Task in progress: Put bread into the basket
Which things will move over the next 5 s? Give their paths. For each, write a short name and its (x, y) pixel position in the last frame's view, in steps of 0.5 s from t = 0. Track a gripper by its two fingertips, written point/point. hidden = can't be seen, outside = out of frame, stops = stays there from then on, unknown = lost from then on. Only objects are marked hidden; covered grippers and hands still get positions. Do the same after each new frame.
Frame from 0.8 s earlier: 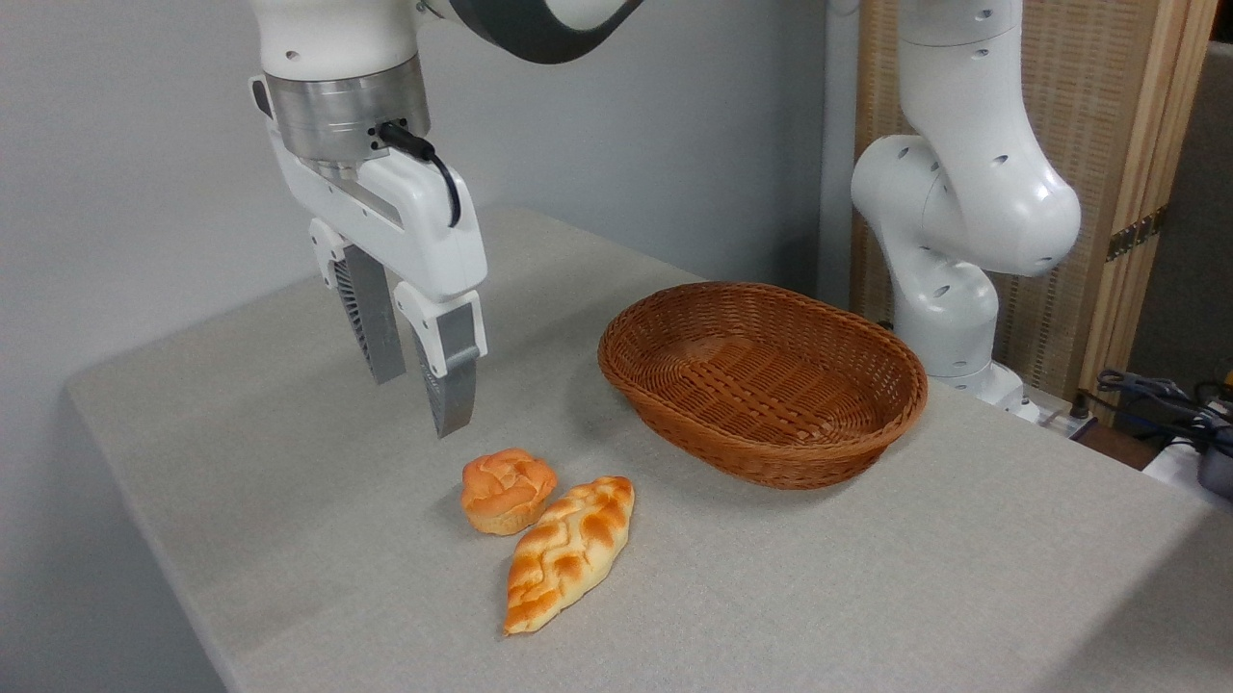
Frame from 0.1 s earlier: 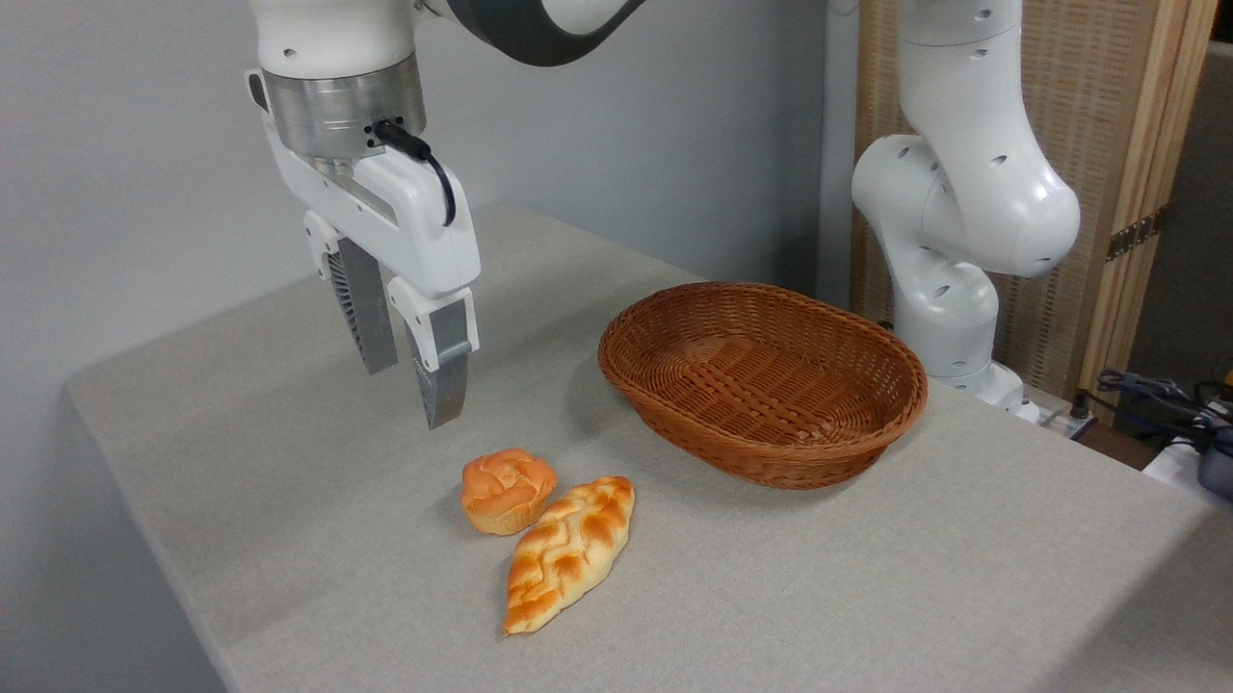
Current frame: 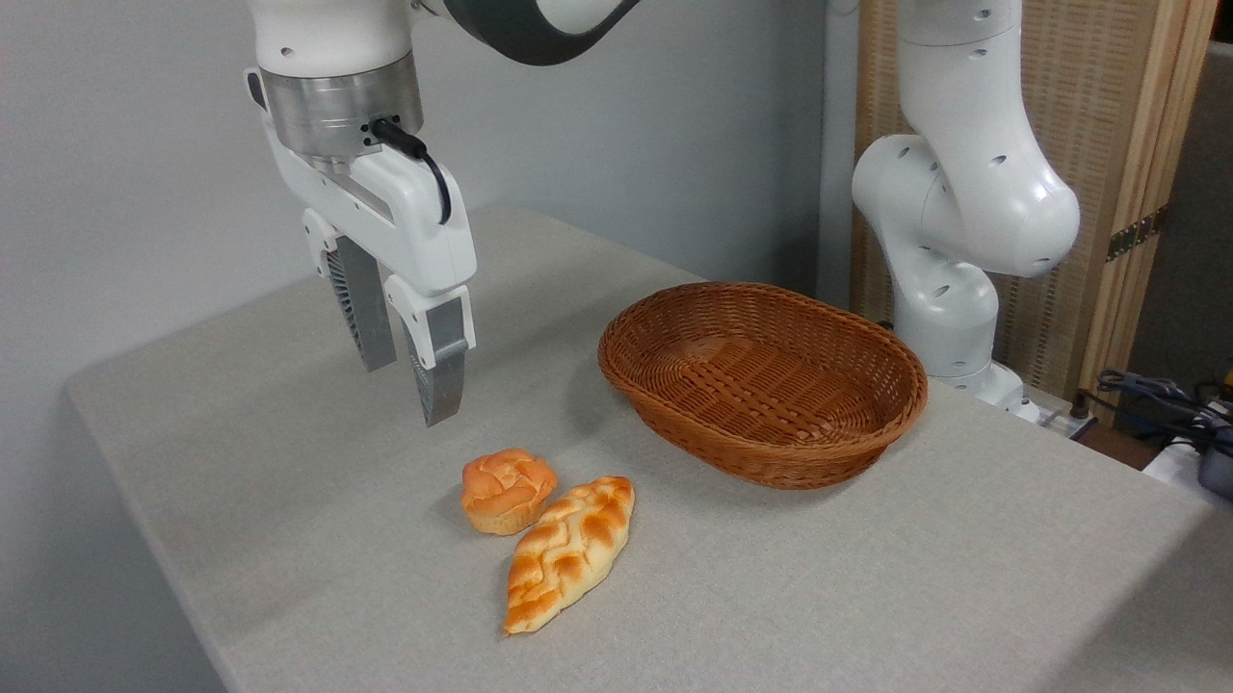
round orange bread bun: (509, 491) (509, 491) (509, 491) (509, 491) (509, 491) (507, 491) (503, 487) (503, 395) (592, 373) (681, 351) (707, 357)
robot gripper: (443, 420)/(380, 366) (443, 420)/(380, 366) (479, 464)/(425, 410) (511, 492)/(467, 435) (519, 511)/(485, 458) (514, 516)/(487, 472) (507, 500)/(493, 479) (507, 406)/(493, 387) (585, 381)/(580, 362) (664, 356)/(667, 337) (615, 358)/(598, 317)

